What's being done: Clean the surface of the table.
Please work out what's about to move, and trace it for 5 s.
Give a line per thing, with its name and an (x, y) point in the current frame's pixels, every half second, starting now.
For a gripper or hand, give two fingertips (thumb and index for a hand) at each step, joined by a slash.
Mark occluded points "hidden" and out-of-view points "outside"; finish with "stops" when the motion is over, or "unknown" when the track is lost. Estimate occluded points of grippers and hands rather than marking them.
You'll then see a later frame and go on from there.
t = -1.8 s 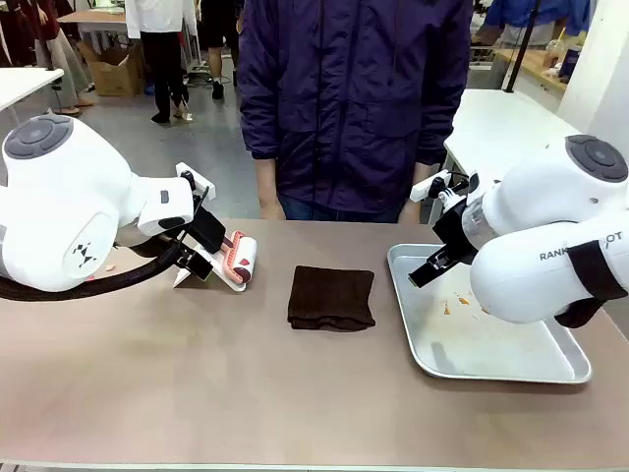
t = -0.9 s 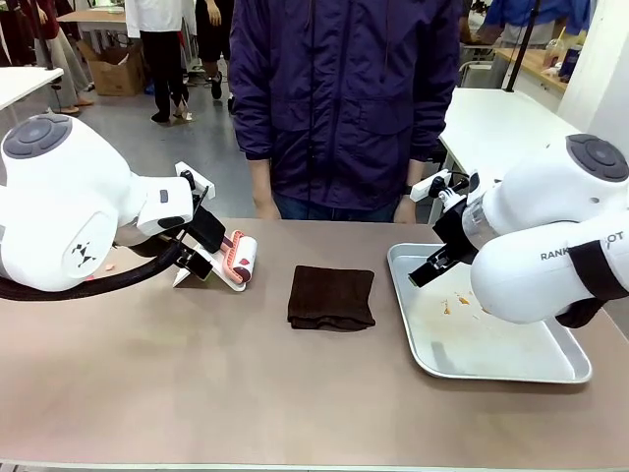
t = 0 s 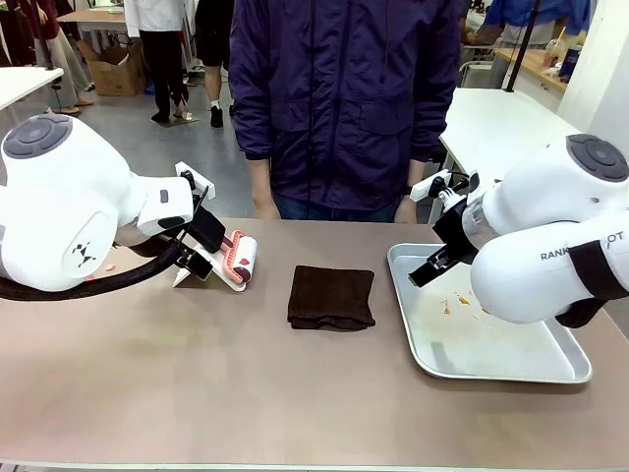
robot's left gripper: (205, 277)/(171, 254) (184, 298)/(149, 280) (119, 234)/(96, 253) outside outside outside outside (73, 178)/(68, 220) (164, 195)/(134, 221) (178, 202)/(144, 219) (189, 203)/(156, 222)
robot's right gripper: (444, 257)/(412, 278) (458, 282)/(424, 297) (519, 268)/(503, 247) outside (627, 303)/outside (627, 302)/outside (619, 290)/(623, 250) (530, 237)/(507, 208) (407, 243)/(372, 219) (369, 278)/(332, 258) (377, 293)/(340, 275)

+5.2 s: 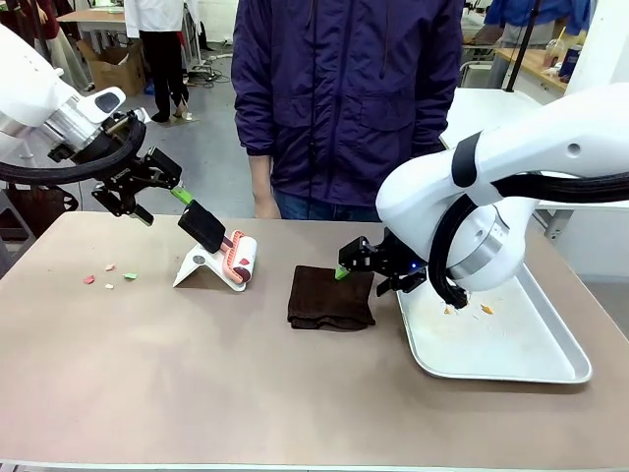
lint roller with black handle: (222, 245) (222, 245) (222, 245) (222, 245) (222, 245) (222, 245) (222, 236) (223, 228) (220, 218) (186, 206) (84, 223)
dark brown cloth: (331, 298) (331, 298) (331, 298) (331, 298) (331, 298) (329, 298) (326, 297) (322, 295) (323, 289) (345, 271) (402, 274)
hand on the left: (279, 221)/(271, 233) (283, 221)/(275, 233) (283, 221)/(275, 233) (282, 220)/(274, 232) (279, 218)/(271, 230) (274, 215)/(267, 226) (271, 215)/(265, 226) stops
hand on the right: outside (399, 222)/(405, 234) (399, 222)/(405, 234) (396, 221)/(402, 233) (392, 220)/(398, 232) (387, 218)/(393, 230) outside outside outside (381, 222)/(387, 234) (383, 223)/(389, 235)
robot's left gripper: (189, 203)/(155, 222) (193, 205)/(160, 223) (211, 214)/(176, 232) (215, 215)/(181, 234) (209, 220)/(183, 234) (203, 224)/(195, 229) (205, 221)/(197, 226) (205, 220)/(197, 225) (202, 195)/(196, 202) (163, 184)/(160, 193) (11, 206)/(15, 219)
robot's right gripper: (376, 292)/(339, 274) (385, 294)/(347, 279) (374, 289)/(337, 276) (365, 293)/(328, 280) (359, 294)/(331, 284) (355, 296)/(332, 288) (345, 293)/(340, 291) (342, 293)/(338, 291) (326, 258)/(323, 256) (353, 249)/(353, 244) (416, 238)/(417, 233)

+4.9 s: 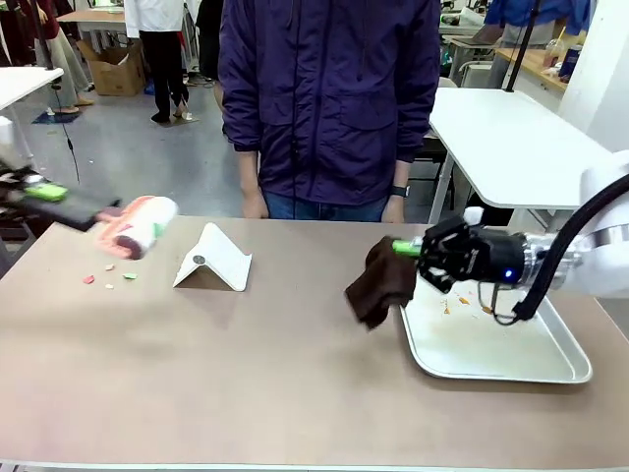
lint roller with black handle: (103, 218) (8, 244) (0, 248) stops
dark brown cloth: (382, 281) (480, 246) (545, 298) (549, 316) (549, 317) (549, 317) (549, 317) (549, 317) (543, 317) (523, 306) (509, 304)
hand on the right: (382, 223)/(388, 235) (386, 224)/(392, 236) (389, 225)/(394, 237) (390, 226)/(396, 238) (392, 224)/(398, 236) (396, 220)/(405, 228) (406, 201)/(432, 217) (415, 185)/(453, 209) (416, 187)/(455, 212) (417, 190)/(457, 215) (408, 197)/(437, 216)
robot's left gripper: (52, 200)/(53, 212) outside outside stops
robot's right gripper: (397, 250)/(398, 245) (501, 226)/(504, 221) (563, 284)/(565, 279) (563, 292)/(565, 287) (562, 293)/(565, 288) (562, 293)/(565, 288) (562, 293)/(565, 288) (562, 293)/(565, 288) (558, 293)/(560, 289) (526, 286)/(525, 283) (533, 287)/(531, 285)

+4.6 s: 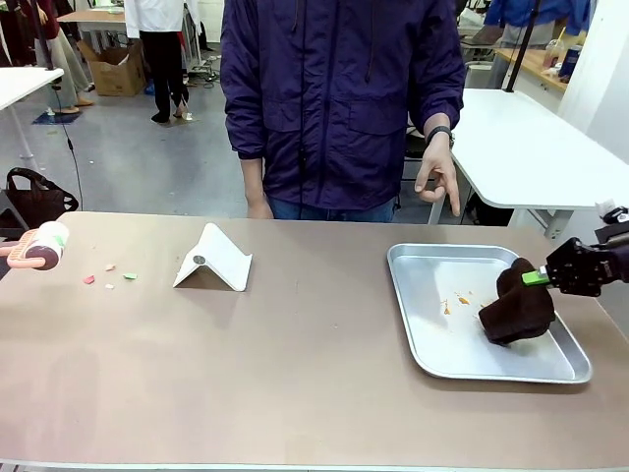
dark brown cloth: (519, 304) (507, 304) (494, 304) (481, 301) (455, 305) (449, 309) (458, 311) (485, 291) (512, 271) (574, 289) (575, 296)
hand on the left: (272, 223)/(264, 235) (263, 224)/(255, 236) (254, 226)/(246, 237) (249, 231)/(241, 243) (249, 236)/(241, 248) (255, 233)/(247, 245) (265, 224)/(258, 236) (275, 224)/(267, 236) (284, 223)/(276, 235) stops
hand on the right: (417, 191)/(457, 215) (406, 199)/(432, 216) (395, 207)/(408, 216) (389, 219)/(397, 223) (391, 223)/(398, 230) (394, 223)/(400, 232) (397, 222)/(404, 232) (401, 224)/(407, 234) (405, 225)/(410, 236) stops
robot's right gripper: (526, 284)/(525, 281) (530, 290)/(528, 288) (489, 293)/(487, 290) (466, 293)/(464, 291) (439, 297)/(437, 295) (423, 302)/(421, 300) (450, 299)/(448, 297) (488, 286)/(487, 283) (529, 247)/(531, 243) (587, 261)/(591, 256) (589, 269)/(593, 265)

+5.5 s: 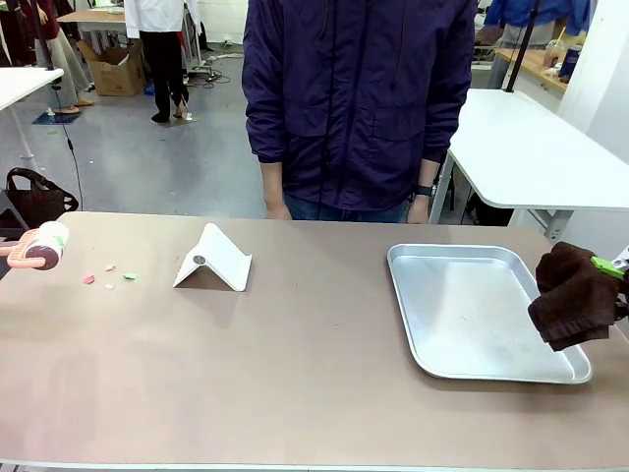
lint roller with black handle: (2, 248) (2, 248) (2, 248) (2, 248) (2, 248) (7, 255) (21, 274) (37, 280) (48, 280) (64, 280) (85, 278)
robot's left gripper: outside outside outside outside outside outside outside outside (5, 269)/(1, 280) (21, 273)/(18, 283) (46, 274)/(43, 284)

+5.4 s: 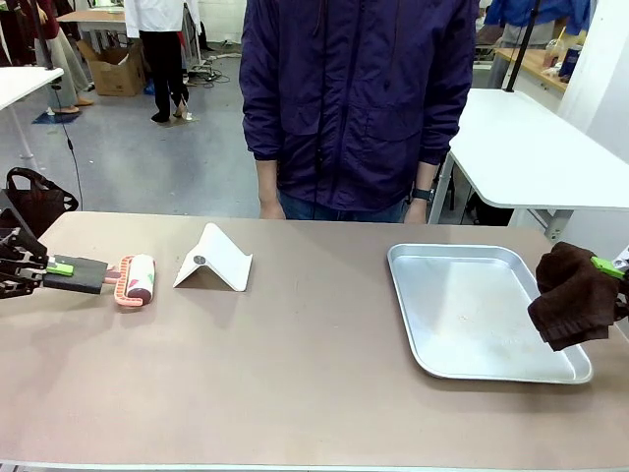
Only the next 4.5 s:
lint roller with black handle: (102, 277) (65, 248) (28, 219) (4, 224) (2, 226) (14, 234) (29, 243) (42, 249) (62, 252) (86, 249)
pink paper scrap: (134, 283) (98, 251) (63, 218) hidden (3, 221) (33, 233) (64, 245) hidden hidden hidden
robot's left gripper: (70, 274)/(66, 283) (75, 269)/(72, 278) outside outside outside outside outside (16, 245)/(13, 254) (25, 247)/(23, 256) (60, 246)/(57, 255)

